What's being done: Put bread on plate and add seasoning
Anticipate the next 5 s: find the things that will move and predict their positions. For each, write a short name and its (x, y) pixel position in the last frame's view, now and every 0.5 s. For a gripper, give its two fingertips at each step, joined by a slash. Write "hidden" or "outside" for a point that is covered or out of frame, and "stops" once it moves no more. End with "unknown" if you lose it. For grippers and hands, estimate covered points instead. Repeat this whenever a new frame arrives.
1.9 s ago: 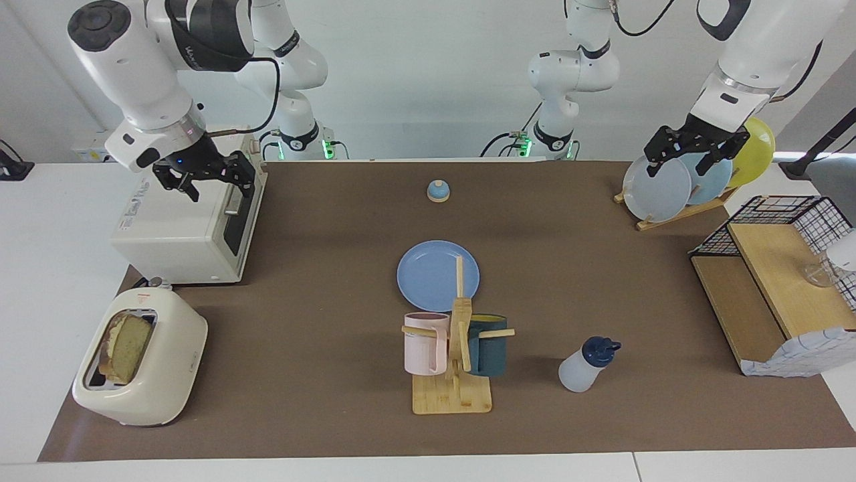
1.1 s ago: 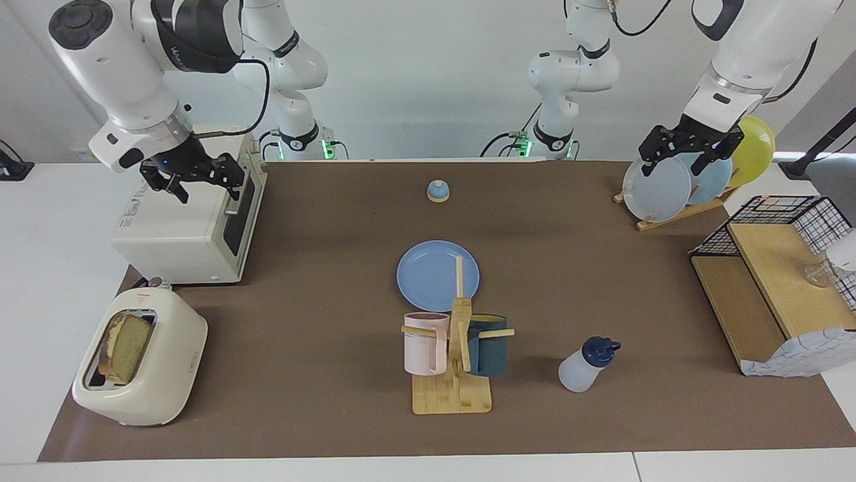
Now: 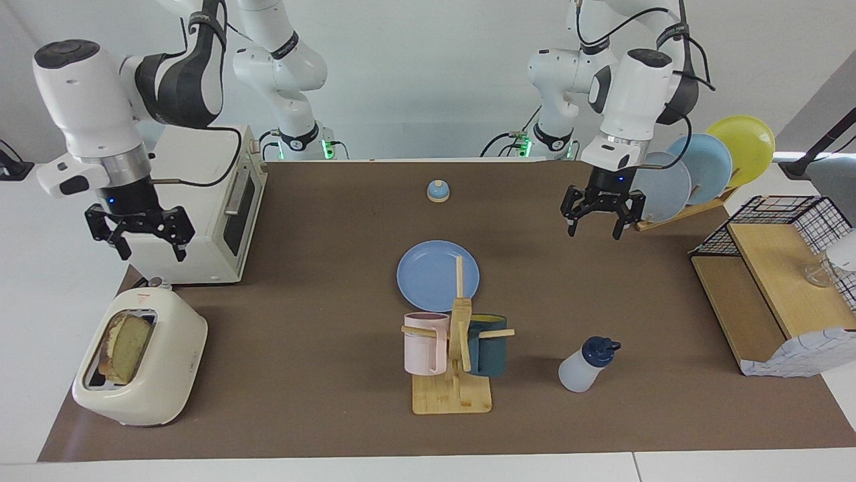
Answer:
bread slice: (124, 349) (124, 349) (124, 349) (123, 349) (131, 338) (202, 282) (329, 252) (393, 253) (432, 267) (444, 269) (439, 270)
seasoning bottle with blue cap: (586, 366) (586, 366) (586, 366) (586, 366) (586, 366) (586, 366) (586, 366) (592, 367) (601, 370) (606, 365) (616, 347)
robot's left gripper: (566, 242)/(606, 245) (547, 287)/(585, 290) (551, 324)/(588, 326) (563, 345)/(602, 344) (566, 363)/(606, 360) (563, 366)/(603, 363) (563, 371)/(603, 368) (570, 375)/(598, 373) (588, 379)/(611, 377) (591, 382)/(613, 381) (609, 369)/(633, 369)
robot's right gripper: (118, 274)/(170, 276) (110, 313)/(156, 314) (104, 324)/(145, 323) (117, 327)/(127, 326) (109, 318)/(115, 317) (193, 248)/(198, 248) (333, 224)/(337, 223) (415, 224)/(419, 223) (440, 246)/(443, 246) (444, 248)/(447, 247) (431, 251)/(434, 250)

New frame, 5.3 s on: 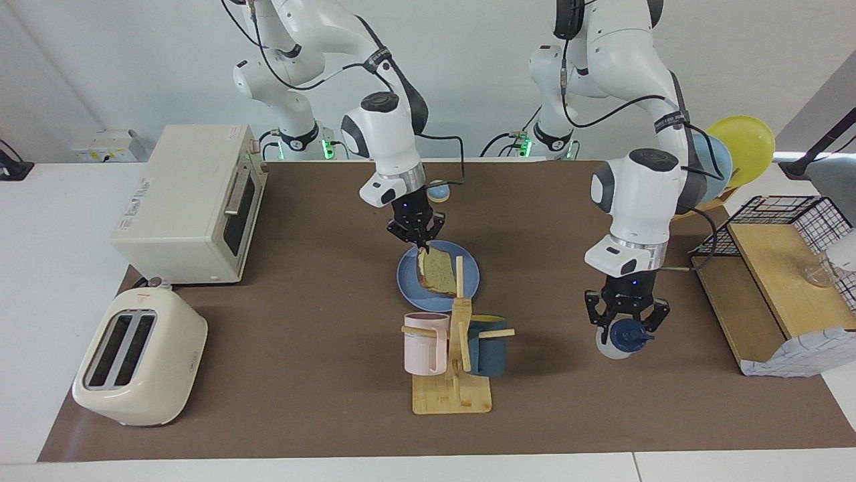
seasoning bottle with blue cap: (622, 337) (615, 276) (611, 242) (579, 216) (540, 192) (526, 181) stops
robot's left gripper: (607, 343)/(632, 346) (603, 277)/(626, 287) (600, 228)/(617, 242) (565, 204)/(577, 220) (538, 196)/(548, 211) (521, 182)/(530, 196) stops
robot's right gripper: (424, 254)/(427, 254) (403, 256)/(427, 254) (394, 246)/(432, 244) (410, 211)/(448, 209) (438, 177)/(473, 169) (481, 151)/(508, 140) (488, 152)/(505, 145) (493, 153)/(508, 147) (496, 156)/(508, 152) stops

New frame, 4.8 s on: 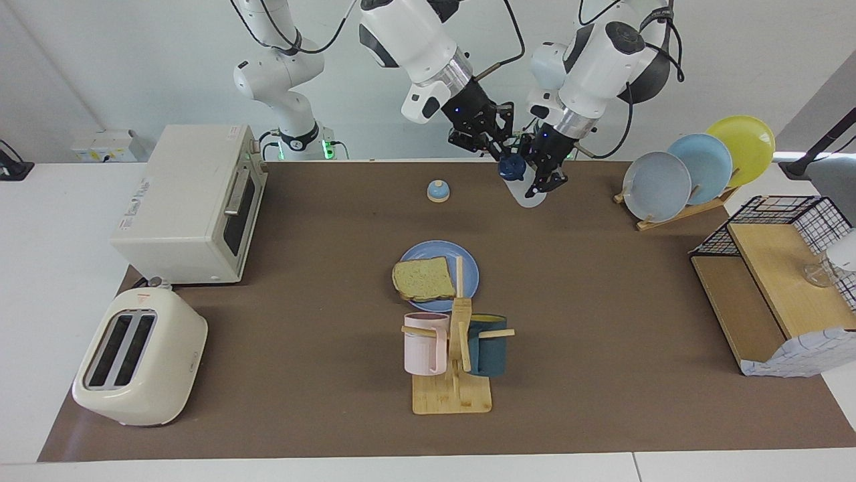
seasoning bottle with blue cap: (523, 179) (523, 179) (527, 183) (526, 183) (525, 182) (530, 184) (536, 200) (512, 224) (510, 232) (508, 229) (511, 220)
robot's left gripper: (519, 182)/(529, 196) (519, 182)/(529, 196) (522, 183)/(533, 197) (523, 183)/(535, 197) (519, 182)/(530, 196) (526, 185)/(537, 199) (538, 199)/(548, 213) (518, 222)/(526, 235) (513, 231)/(520, 244) (516, 225)/(522, 238) (519, 216)/(525, 228)
robot's right gripper: (500, 159)/(510, 155) (502, 158)/(508, 155) (512, 161)/(517, 159) (518, 164)/(523, 162) (505, 170)/(516, 166) (375, 203)/(417, 198) (251, 194)/(299, 192) (213, 188)/(262, 187) (195, 190)/(244, 189) (188, 197)/(237, 196) (188, 197)/(237, 195)

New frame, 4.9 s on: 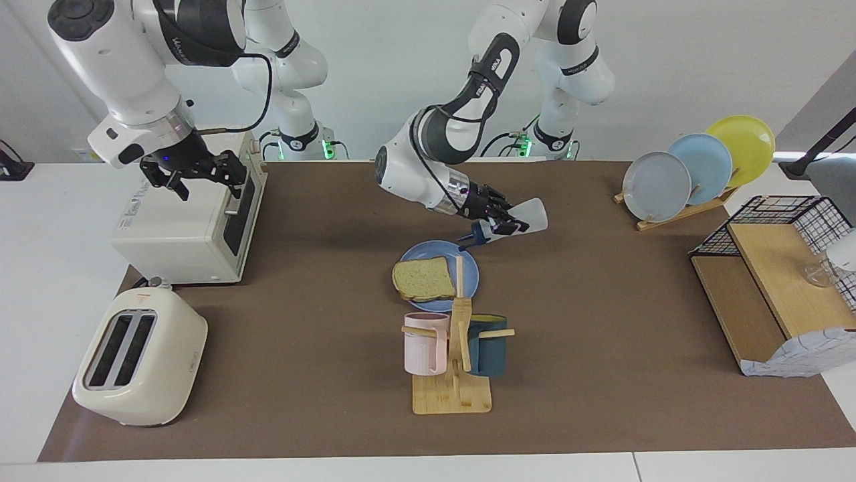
seasoning bottle with blue cap: (512, 221) (503, 217) (506, 224) (506, 221) (493, 212) (500, 219) (517, 232) (487, 214) (507, 234) (492, 223) (524, 215)
robot's left gripper: (521, 216)/(527, 229) (511, 209)/(517, 221) (513, 216)/(518, 227) (513, 209)/(519, 220) (498, 201)/(502, 212) (505, 212)/(509, 223) (529, 227)/(534, 239) (489, 205)/(490, 216) (517, 229)/(520, 241) (498, 219)/(500, 230) (529, 209)/(539, 219)

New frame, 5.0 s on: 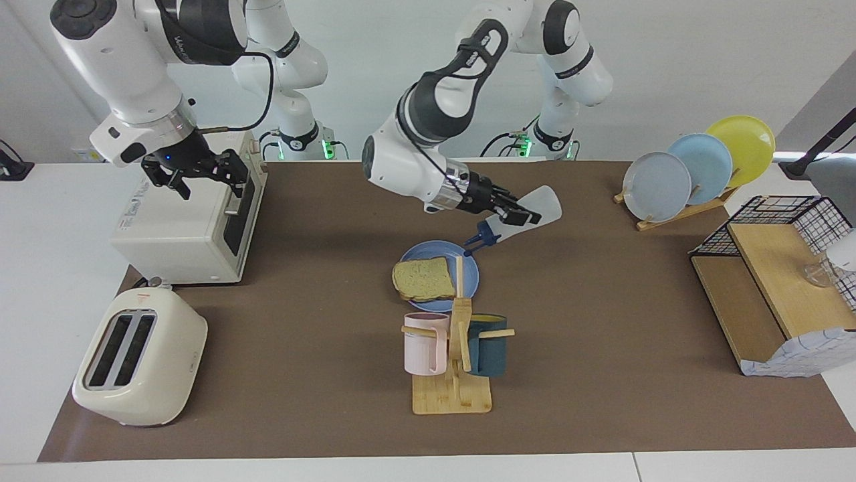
seasoning bottle with blue cap: (523, 216) (575, 210) (599, 219) (602, 270) (592, 311) (581, 342) (577, 356) stops
robot's left gripper: (528, 209)/(537, 219) (587, 207)/(607, 216) (601, 239)/(625, 246) (599, 282)/(624, 285) (580, 321)/(602, 322) (564, 358)/(586, 359) (568, 367)/(589, 367) (565, 369)/(585, 370) (559, 367)/(590, 368) (551, 361)/(591, 363) (540, 326)/(580, 329)

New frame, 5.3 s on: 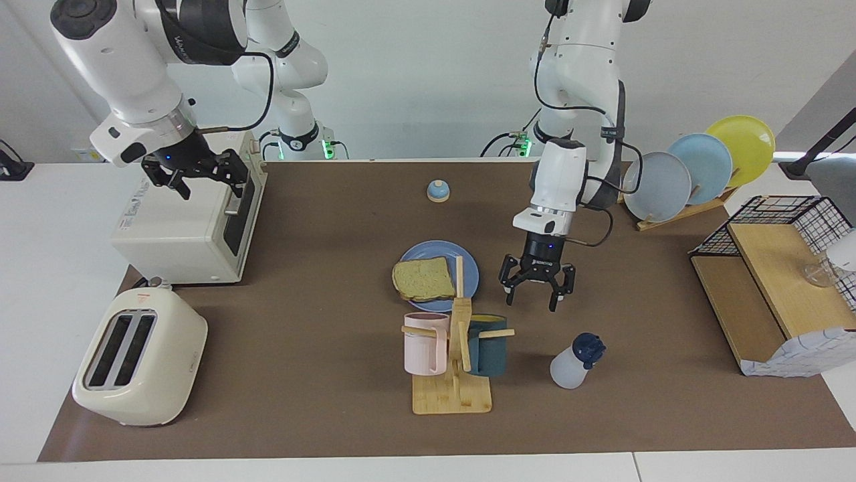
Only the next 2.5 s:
robot's left gripper: (512, 305)/(551, 311) (516, 274)/(558, 278) (551, 227)/(597, 229) (642, 179)/(689, 183) (649, 172)/(696, 178) (652, 172)/(700, 175)

